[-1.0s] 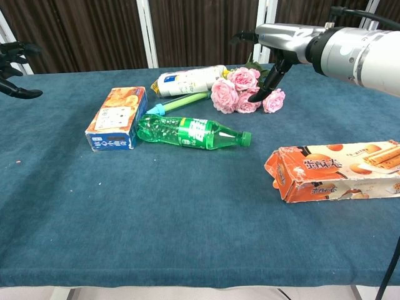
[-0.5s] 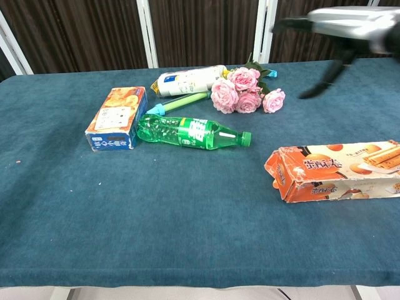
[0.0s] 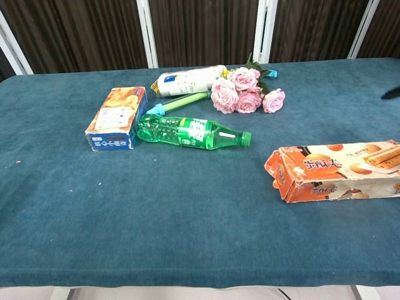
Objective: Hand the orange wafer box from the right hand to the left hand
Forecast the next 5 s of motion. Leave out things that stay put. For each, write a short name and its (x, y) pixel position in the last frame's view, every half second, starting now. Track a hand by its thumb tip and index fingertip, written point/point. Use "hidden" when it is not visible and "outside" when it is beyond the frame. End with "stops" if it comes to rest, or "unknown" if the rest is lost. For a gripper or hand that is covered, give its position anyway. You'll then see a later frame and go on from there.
orange wafer box: (342, 171) (342, 171) (326, 158) (241, 108) (139, 109) (98, 100) (89, 94) (91, 85) (91, 122) (65, 169) (53, 174)
left robot hand: outside outside outside (11, 109)/(40, 78) (38, 136)/(63, 50) (51, 129)/(69, 52) (57, 119)/(64, 62) (57, 114)/(62, 59) (61, 145)/(70, 96) (32, 187)/(48, 142) (0, 189)/(30, 134)
right robot hand: (382, 97)/(399, 37) (394, 197)/(349, 132) (372, 177)/(342, 127) (285, 122)/(256, 67) (179, 121)/(155, 67) (141, 118)/(123, 60) (134, 115)/(117, 54) (174, 90)/(151, 7) (260, 68)/(269, 0) outside outside

